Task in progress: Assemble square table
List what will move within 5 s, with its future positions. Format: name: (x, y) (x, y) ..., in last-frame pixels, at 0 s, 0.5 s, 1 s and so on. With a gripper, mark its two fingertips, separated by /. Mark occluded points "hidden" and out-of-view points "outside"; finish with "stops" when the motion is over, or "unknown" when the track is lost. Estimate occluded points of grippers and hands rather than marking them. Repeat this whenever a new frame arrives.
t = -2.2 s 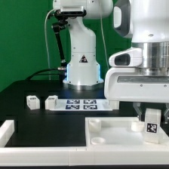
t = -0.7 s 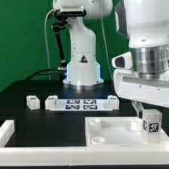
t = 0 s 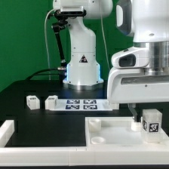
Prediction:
white square tabletop: (124, 133) (124, 133) (124, 133) (124, 133) (124, 133) (124, 133) (124, 133) (124, 133) (124, 132) (124, 131) (122, 129)
gripper: (141, 122)/outside (146, 121)/(161, 122) (148, 119)/(159, 123) (151, 120)/(155, 126) (145, 119)/(166, 127) (136, 122)/(167, 124) (137, 126)/(162, 125) (144, 125)/(157, 126) (148, 123)/(155, 128) (151, 123)/(153, 129) (153, 123)/(150, 128)

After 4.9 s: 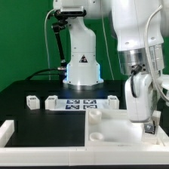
white tagged table leg: (151, 128) (144, 127) (143, 126) stops
white square tabletop: (123, 129) (118, 133) (116, 133) stops
gripper: (153, 123)/(151, 129) (153, 122)/(150, 131) (154, 114)/(150, 124) (155, 99)/(151, 108) (155, 97)/(152, 106) (144, 87)/(151, 94) (137, 91)/(154, 95) (127, 93)/(149, 94) (120, 97)/(143, 97) (113, 99)/(135, 98) (104, 101)/(124, 100)

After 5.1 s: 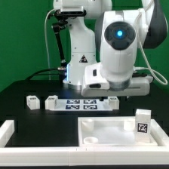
white tagged table leg: (113, 102) (113, 102) (113, 102) (116, 102) (116, 102) (114, 97) (112, 91) (109, 86) (106, 83) (95, 83) (96, 87)
gripper: (104, 100)/(124, 99) (109, 103)/(128, 104) (109, 103)/(128, 103) (110, 102)/(125, 102) (113, 102)/(121, 102) (111, 99)/(119, 99) (107, 92)/(117, 92) (102, 85)/(112, 84) (99, 83)/(110, 83) (88, 81)/(100, 81) (88, 87)/(102, 87)

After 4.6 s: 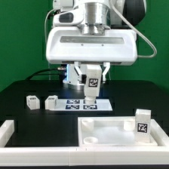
white tagged table leg: (92, 83) (96, 87) (82, 95) (87, 112) (92, 119) (92, 122) (92, 124) stops
gripper: (85, 83)/(97, 83) (89, 87)/(102, 87) (74, 96)/(88, 96) (80, 111)/(94, 111) (85, 118)/(98, 118) (85, 122)/(98, 122) (83, 124)/(98, 124) (76, 124)/(106, 124) (77, 114)/(107, 113) (80, 123)/(110, 120) (76, 122)/(106, 118)

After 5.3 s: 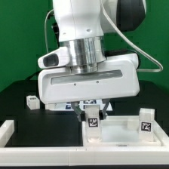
white tagged table leg: (147, 125) (151, 126) stops
white tagged table leg: (93, 124) (97, 125) (99, 126) stops
white square tabletop: (120, 131) (124, 132) stops
gripper: (85, 121)/(99, 120) (87, 121)/(98, 123) (90, 120)/(93, 124) (90, 119)/(116, 122) (83, 123)/(114, 122) (93, 123)/(106, 123) (94, 122)/(101, 125) (97, 122)/(99, 126) (90, 122)/(111, 127) (82, 123)/(113, 122) (91, 123)/(104, 124)

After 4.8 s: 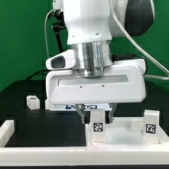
gripper: (86, 123)/(109, 123) (91, 122)/(102, 124) (93, 120)/(96, 125) (88, 119)/(108, 124) (82, 123)/(111, 123) (85, 126)/(110, 124) (91, 124)/(103, 126) (94, 123)/(98, 127) (91, 122)/(105, 129) (84, 122)/(110, 125) (87, 126)/(111, 125)

